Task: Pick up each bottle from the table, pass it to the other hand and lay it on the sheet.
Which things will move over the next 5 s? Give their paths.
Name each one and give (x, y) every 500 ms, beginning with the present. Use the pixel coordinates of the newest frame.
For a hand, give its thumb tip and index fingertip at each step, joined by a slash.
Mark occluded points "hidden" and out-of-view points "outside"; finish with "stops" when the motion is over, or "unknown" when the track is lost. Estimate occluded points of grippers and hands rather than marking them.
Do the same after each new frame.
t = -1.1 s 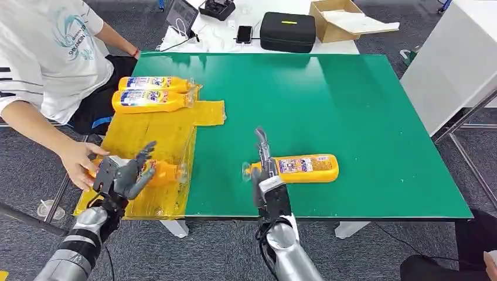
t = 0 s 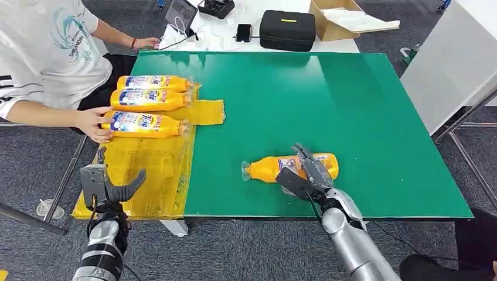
orange detergent bottle: (293, 168) (293, 168) (293, 166) (291, 156) (289, 144) (286, 131) (287, 134) (217, 168) (197, 178) (195, 179) (194, 180)
left robot hand: (143, 171)/(105, 148) (147, 171)/(110, 147) (151, 168)/(116, 144) (159, 167)/(129, 141) (169, 166)/(143, 140) (178, 166)/(157, 138) (187, 171)/(178, 133) (206, 179)/(189, 144) (211, 182)/(204, 140) (206, 180)/(200, 144) (201, 178)/(196, 147)
right robot hand: (283, 189)/(295, 145) (295, 183)/(303, 140) (306, 182)/(305, 141) (303, 178)/(308, 139) (297, 172)/(311, 137) (292, 166)/(315, 135) (287, 172)/(315, 143) (231, 205)/(249, 169) (208, 217)/(224, 181) (210, 212)/(225, 174) (212, 208)/(226, 168)
human hand (white-shirted person) on the left: (112, 109)/(114, 120) (114, 107)/(117, 120) (104, 104)/(105, 118) (102, 112)/(101, 126) (103, 123)/(101, 136) (104, 134)/(100, 147) (101, 140)/(98, 153) (98, 148)/(95, 158) (99, 144)/(97, 153) stops
human hand (white-shirted person) on the right: (154, 46)/(161, 40) (164, 18)/(170, 7) (167, 16)/(172, 9) (168, 15)/(172, 8) (167, 11)/(173, 6) (167, 8)/(174, 4) (175, 11)/(186, 10) (174, 10)/(184, 9) (172, 10)/(182, 10) (170, 10)/(178, 7) (167, 10)/(174, 4)

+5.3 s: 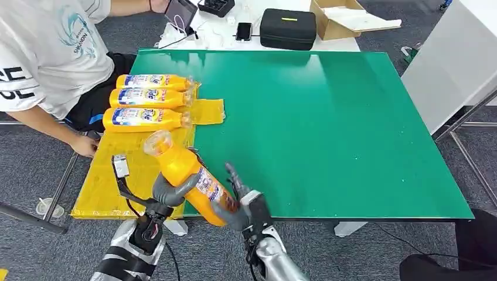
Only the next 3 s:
orange detergent bottle: (193, 180) (186, 175) (171, 166) (135, 147) (106, 138) (105, 147) (125, 158)
left robot hand: (198, 176)/(194, 149) (192, 167)/(186, 144) (181, 158)/(161, 142) (153, 147)/(126, 131) (130, 154)/(129, 115) (130, 157)/(131, 124) (142, 166)/(149, 140)
right robot hand: (213, 205)/(227, 164) (242, 190)/(237, 150) (250, 188)/(243, 145) (246, 184)/(249, 137) (228, 184)/(251, 130) (213, 188)/(248, 131) (209, 190)/(245, 134)
second person's hand: outside outside (491, 248)/(484, 254) (485, 241)/(479, 248) (478, 236)/(472, 245) (472, 235)/(468, 242) (470, 235)/(465, 243)

